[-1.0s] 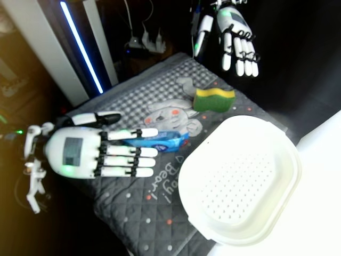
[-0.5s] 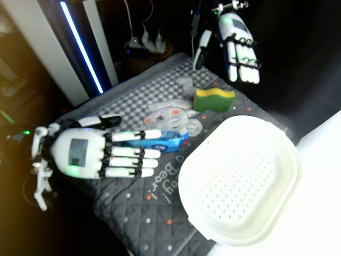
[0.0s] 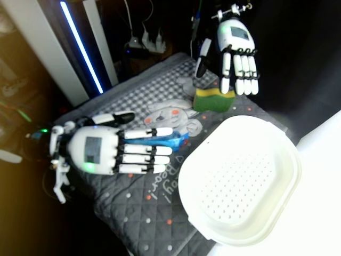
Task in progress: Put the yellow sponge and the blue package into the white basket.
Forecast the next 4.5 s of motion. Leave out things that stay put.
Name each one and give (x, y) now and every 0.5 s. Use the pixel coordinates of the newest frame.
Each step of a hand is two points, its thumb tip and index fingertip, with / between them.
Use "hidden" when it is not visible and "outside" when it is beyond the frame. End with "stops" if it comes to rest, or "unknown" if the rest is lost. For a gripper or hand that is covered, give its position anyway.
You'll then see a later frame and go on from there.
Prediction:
yellow and green sponge: (214, 100) (214, 100) (208, 92) (228, 98) (265, 113) (279, 148) (265, 148) (241, 153) stops
blue package: (156, 141) (156, 141) (156, 142) (182, 148) (226, 157) (249, 179) (240, 181) (230, 188) stops
left robot hand: (134, 116)/(172, 131) (145, 121)/(181, 142) (150, 133)/(178, 141) (180, 141)/(205, 145) (227, 146)/(253, 154) (256, 163)/(281, 180) (238, 147)/(287, 162) (194, 122)/(269, 137) (141, 109)/(189, 121) (87, 96)/(109, 105)
right robot hand: (198, 77)/(224, 93) (204, 86)/(222, 108) (205, 80)/(216, 102) (223, 92)/(236, 110) (252, 114)/(274, 127) (265, 147)/(285, 165) (252, 132)/(298, 153) (221, 103)/(302, 124) (204, 70)/(275, 83) (187, 37)/(248, 43)

